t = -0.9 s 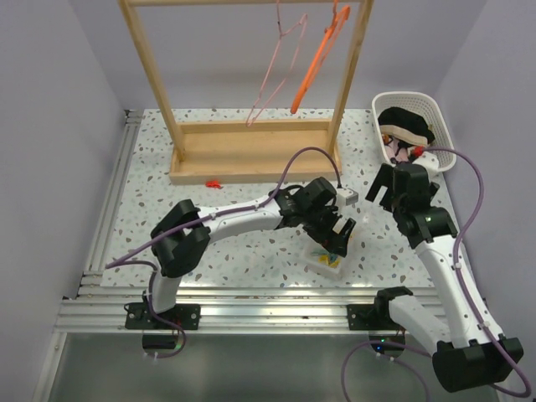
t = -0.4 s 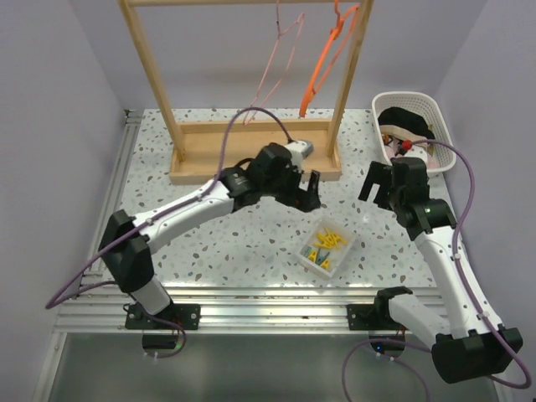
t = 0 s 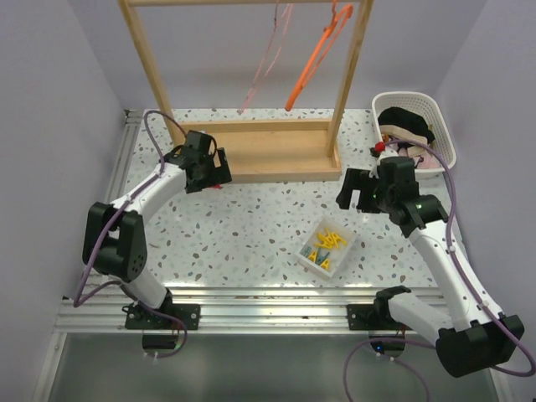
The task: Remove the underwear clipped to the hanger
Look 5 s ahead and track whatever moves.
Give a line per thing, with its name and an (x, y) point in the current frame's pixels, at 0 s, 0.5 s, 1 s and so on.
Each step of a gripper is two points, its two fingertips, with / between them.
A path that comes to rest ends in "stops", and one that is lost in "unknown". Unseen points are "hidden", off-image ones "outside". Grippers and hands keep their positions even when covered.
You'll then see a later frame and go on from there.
red clothespin: (214, 184) hidden (214, 184) (214, 184) (213, 186) (213, 194) (213, 202) (267, 218) (318, 238) hidden (315, 237)
pink wire hanger: (269, 50) (282, 53) (289, 55) (286, 57) (283, 57) (281, 59) (279, 61) (280, 64) (282, 62) (281, 60) (286, 62)
orange plastic hanger: (321, 51) (326, 52) (334, 52) (336, 51) (336, 53) (329, 52) (323, 52) (325, 53) (326, 54) stops
robot's left gripper: (203, 188)/(229, 181) (195, 205)/(217, 192) (204, 201)/(222, 184) (206, 199)/(222, 180) (207, 195)/(217, 181) (209, 190)/(212, 186) (211, 199)/(212, 197) (269, 221)/(272, 221) (318, 241)/(320, 242) (312, 233)/(333, 245) (290, 206)/(315, 220)
robot's right gripper: (338, 199)/(367, 201) (331, 206)/(358, 207) (329, 208)/(356, 208) (327, 209)/(354, 209) (324, 208)/(350, 207) (323, 206)/(350, 206) (323, 208)/(349, 209) (333, 204)/(362, 208) (351, 206)/(382, 215) (353, 205)/(384, 215) (332, 202)/(361, 206)

